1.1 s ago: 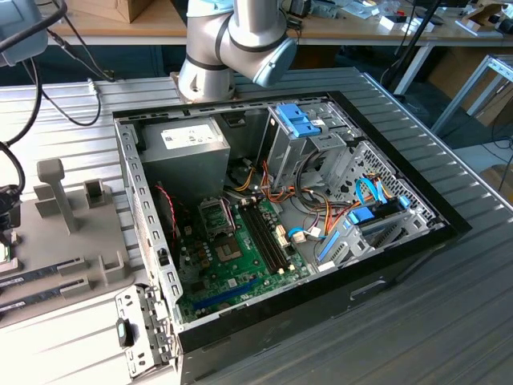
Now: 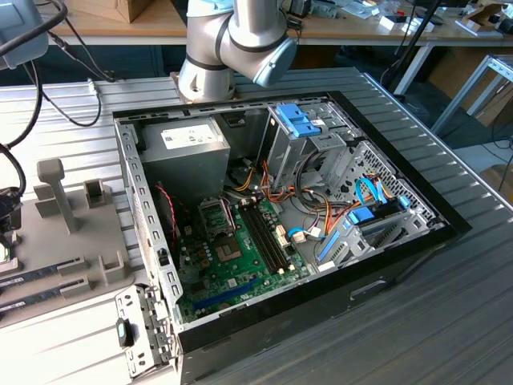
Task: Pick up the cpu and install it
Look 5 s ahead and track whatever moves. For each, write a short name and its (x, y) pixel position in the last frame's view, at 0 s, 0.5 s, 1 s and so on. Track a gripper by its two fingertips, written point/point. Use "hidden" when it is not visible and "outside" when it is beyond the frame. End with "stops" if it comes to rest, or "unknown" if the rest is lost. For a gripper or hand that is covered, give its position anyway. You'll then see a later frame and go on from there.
gripper: (6, 242)/outside (7, 243)/outside (7, 243)/outside (7, 244)/outside (9, 246)/outside (10, 248)/outside stops

